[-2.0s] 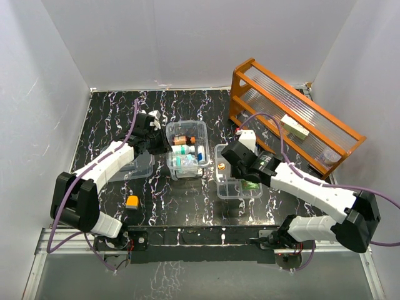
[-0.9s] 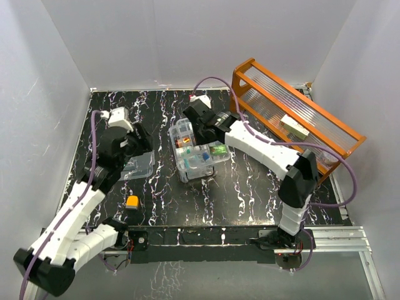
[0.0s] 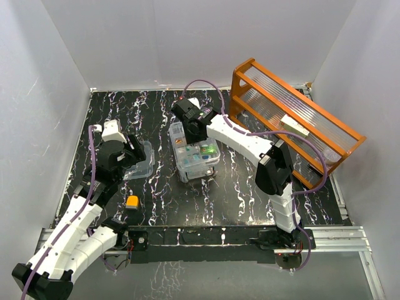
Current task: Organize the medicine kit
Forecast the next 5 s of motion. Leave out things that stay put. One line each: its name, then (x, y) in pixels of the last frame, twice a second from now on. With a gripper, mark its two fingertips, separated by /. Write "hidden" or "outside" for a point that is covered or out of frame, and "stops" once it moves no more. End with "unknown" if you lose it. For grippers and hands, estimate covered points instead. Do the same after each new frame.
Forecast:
robot's left gripper: (127, 148)/(142, 145) (127, 149)/(142, 145) (127, 149)/(143, 145) (128, 149)/(144, 145) (137, 155)/(152, 152) (145, 155)/(156, 151) (147, 155)/(154, 153) (149, 152)/(152, 152) (147, 139)/(150, 138) (144, 139)/(146, 137) (144, 142)/(147, 141)
robot's right gripper: (192, 142)/(197, 141) (193, 142)/(198, 141) (192, 147)/(197, 146) (191, 146)/(199, 145) (195, 138)/(208, 137) (209, 143)/(221, 143) (212, 144)/(224, 143) (213, 144)/(224, 143) (205, 148)/(215, 146) (162, 169)/(176, 160) (149, 173)/(163, 163)

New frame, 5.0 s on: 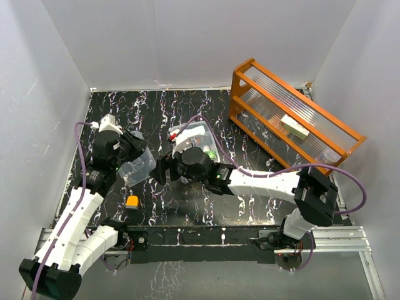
clear lid with black handle: (131, 159) (130, 160) (133, 153) (140, 141) (142, 141) (140, 136) (137, 124) (150, 100) (156, 95) (162, 93) (182, 96)
robot's left gripper: (144, 142)/(147, 141) (144, 144)/(146, 143) (139, 143)/(148, 137) (127, 135)/(143, 122) (133, 137)/(148, 124) (139, 133)/(142, 130) (133, 127)/(136, 124) (141, 105)/(142, 104) (144, 104)/(144, 102) (146, 113)/(148, 103) (137, 134)/(150, 123)
robot's right gripper: (149, 173)/(163, 163) (147, 171)/(155, 165) (152, 160)/(157, 156) (161, 152)/(166, 148) (161, 154)/(165, 149) (153, 158)/(159, 147) (154, 150)/(171, 135) (168, 114)/(173, 128) (173, 113)/(170, 121) (176, 110)/(175, 114) (192, 112)/(192, 115)

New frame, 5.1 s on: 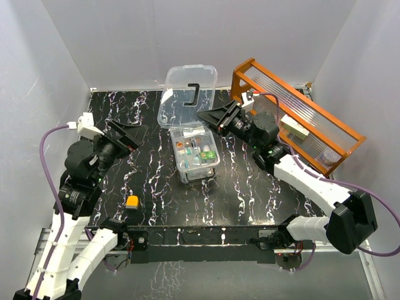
clear lid with black handle: (188, 97) (190, 122) (192, 137) (194, 139) (195, 140) (196, 143) stops
robot's left gripper: (132, 135)/(147, 125) (140, 142)/(156, 134) (158, 149)/(171, 142) (164, 152)/(175, 145) (166, 154)/(176, 148) (168, 155)/(176, 150) (172, 157)/(179, 153) (173, 153)/(180, 149) (174, 152)/(180, 149) (174, 148)/(179, 145) (171, 146)/(177, 142)
robot's right gripper: (197, 113)/(198, 117) (200, 138)/(202, 140) (200, 146)/(202, 148) (204, 146)/(206, 149) (209, 147)/(212, 150) (209, 150)/(213, 153) (214, 145)/(221, 150) (217, 144)/(230, 147) (215, 146)/(223, 146) (217, 147)/(224, 148) (213, 148)/(223, 149)

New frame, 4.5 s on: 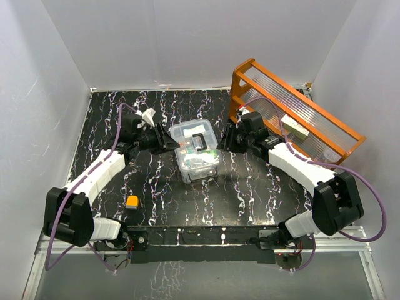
clear medicine box with red cross: (196, 153) (196, 153) (196, 153) (196, 153) (196, 153) (195, 158) (192, 164) (186, 169) (185, 169) (182, 167) (179, 164)
clear compartment tray: (196, 148) (196, 148) (196, 148) (196, 148) (196, 148) (196, 153) (192, 159) (186, 164) (185, 163) (182, 161) (178, 159)
clear lid with black handle: (196, 146) (197, 145) (197, 145) (196, 145) (196, 146) (195, 151) (192, 156) (186, 161) (185, 161) (182, 160) (178, 157)
robot's left gripper: (174, 148)/(179, 145) (171, 146)/(177, 142) (167, 139)/(176, 134) (172, 115)/(184, 116) (176, 121)/(183, 123) (174, 127)/(182, 128) (161, 147)/(168, 146) (145, 158)/(154, 156) (150, 156)/(164, 154) (150, 159)/(160, 156) (144, 159)/(159, 154)
robot's right gripper: (217, 147)/(224, 148) (213, 148)/(223, 149) (214, 142)/(223, 144) (213, 143)/(226, 144) (209, 166)/(220, 168) (211, 161)/(222, 167) (214, 157)/(224, 160) (205, 152)/(215, 152) (212, 157)/(223, 159) (206, 160)/(212, 161) (204, 154)/(218, 157)

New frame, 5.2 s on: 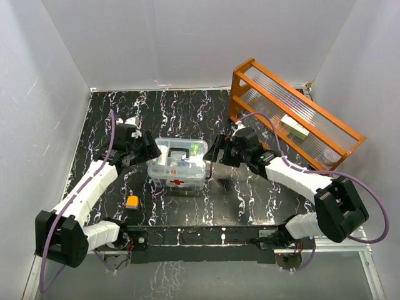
robot's left gripper: (144, 158)/(160, 153) (148, 153)/(164, 148) (150, 153)/(166, 148) stops
robot's right gripper: (204, 158)/(219, 161) (200, 159)/(213, 166) (197, 158)/(209, 167) (197, 158)/(208, 167) (203, 157)/(213, 165) (207, 158)/(215, 163) (212, 162)/(217, 164) (206, 156)/(216, 162) (203, 158)/(217, 167) (199, 157)/(210, 168) (201, 159)/(209, 169)

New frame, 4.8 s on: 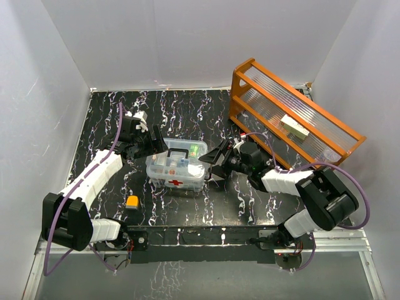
clear medicine box with red cross: (177, 166) (177, 166) (177, 166) (177, 166) (177, 166) (178, 167) (186, 170) (196, 173) stops
clear compartment tray: (177, 161) (177, 161) (177, 161) (177, 161) (177, 161) (178, 161) (186, 164) (196, 167) stops
clear lid with black handle: (177, 159) (177, 159) (177, 159) (177, 159) (177, 159) (178, 159) (186, 162) (196, 166) stops
robot's left gripper: (150, 153)/(167, 148) (150, 153)/(167, 149) (150, 153)/(167, 149) (150, 153)/(167, 149) (151, 153)/(168, 149) (150, 154)/(167, 150) (165, 160)/(174, 157) (160, 164)/(177, 157) (155, 168)/(171, 160) (166, 172)/(177, 163) (164, 172)/(174, 164)
robot's right gripper: (199, 158)/(207, 169) (202, 159)/(208, 166) (202, 159)/(210, 163) (204, 159)/(211, 162) (205, 160)/(208, 161) (198, 153)/(213, 157) (201, 149)/(217, 151) (190, 151)/(205, 148) (181, 162)/(195, 155) (179, 169)/(192, 160) (179, 168)/(192, 160)

